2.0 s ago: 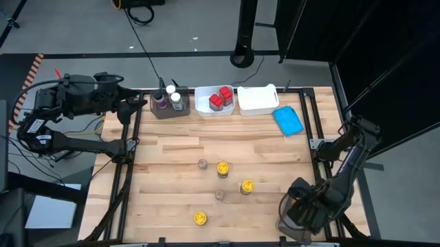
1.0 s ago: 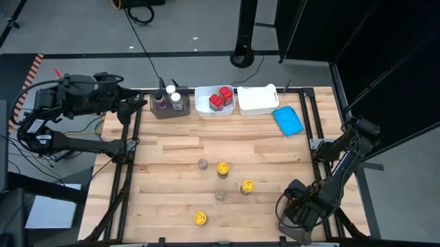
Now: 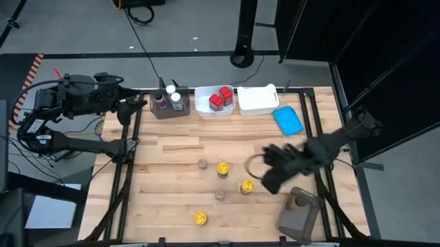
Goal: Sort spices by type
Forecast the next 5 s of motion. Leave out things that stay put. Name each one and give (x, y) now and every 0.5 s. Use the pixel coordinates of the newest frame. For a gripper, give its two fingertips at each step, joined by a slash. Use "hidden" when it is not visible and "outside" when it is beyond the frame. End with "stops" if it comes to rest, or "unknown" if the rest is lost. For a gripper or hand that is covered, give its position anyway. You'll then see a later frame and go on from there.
robot's right gripper: (263, 178)/(270, 166) (233, 185)/(232, 169) (219, 199)/(216, 184) (220, 206)/(215, 191) (222, 204)/(218, 191) (222, 201)/(219, 193) (219, 201)/(217, 192) (225, 196)/(223, 185) (250, 207)/(252, 196) (274, 235)/(279, 224) (299, 237)/(306, 228)

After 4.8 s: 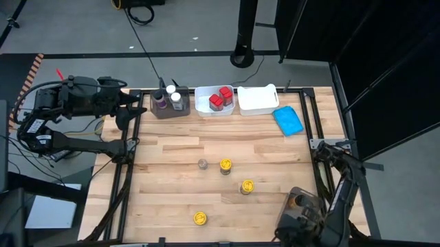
robot's right gripper: (289, 241)/(294, 231) (316, 225)/(324, 218) (304, 221)/(313, 216) (300, 221)/(308, 216) (298, 218)/(305, 213) (297, 217)/(304, 212) (296, 220)/(304, 214) (295, 221)/(303, 215) (297, 227)/(307, 218) (297, 229)/(308, 221) (289, 235)/(298, 232)

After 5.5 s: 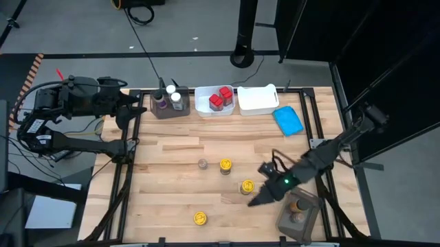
robot's right gripper: (248, 205)/(247, 205) (217, 165)/(213, 158) (189, 159)/(191, 145) (187, 165)/(189, 151) (194, 166)/(195, 152) (198, 170)/(199, 156) (199, 166)/(200, 154) (199, 167)/(200, 154) (199, 166)/(200, 154) (202, 170)/(202, 158) (202, 168)/(202, 158)

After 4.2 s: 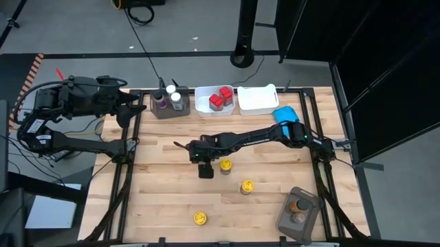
robot's right gripper: (199, 167)/(200, 155) (203, 169)/(203, 158) (202, 167)/(202, 159) (202, 166)/(202, 158) (201, 165)/(202, 157) (198, 160)/(199, 151) (199, 157)/(200, 148) (205, 162)/(205, 152) (219, 172)/(219, 162) (230, 187)/(230, 177) (241, 199)/(241, 188)

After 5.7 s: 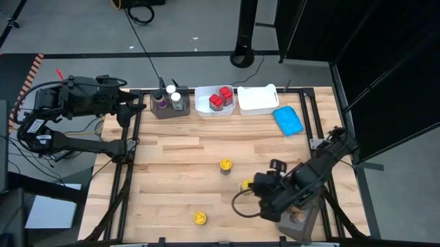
robot's right gripper: (261, 197)/(264, 185) (285, 195)/(290, 186) (291, 200)/(297, 192) (284, 218)/(289, 210) (289, 218)/(296, 212) (290, 219)/(297, 214) (286, 227)/(294, 223) (285, 222)/(293, 218) (286, 217)/(294, 213) stops

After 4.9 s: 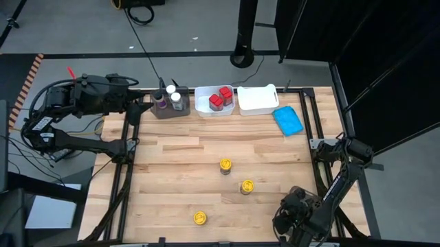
robot's right gripper: (283, 216)/(291, 211) (282, 218)/(291, 212) (281, 221)/(290, 215) (282, 224)/(293, 216) (290, 231)/(299, 221) (256, 206)/(261, 195) (241, 194)/(245, 180) (246, 193)/(249, 177) (245, 193)/(248, 177) (245, 193)/(248, 179) (244, 184)/(248, 174)

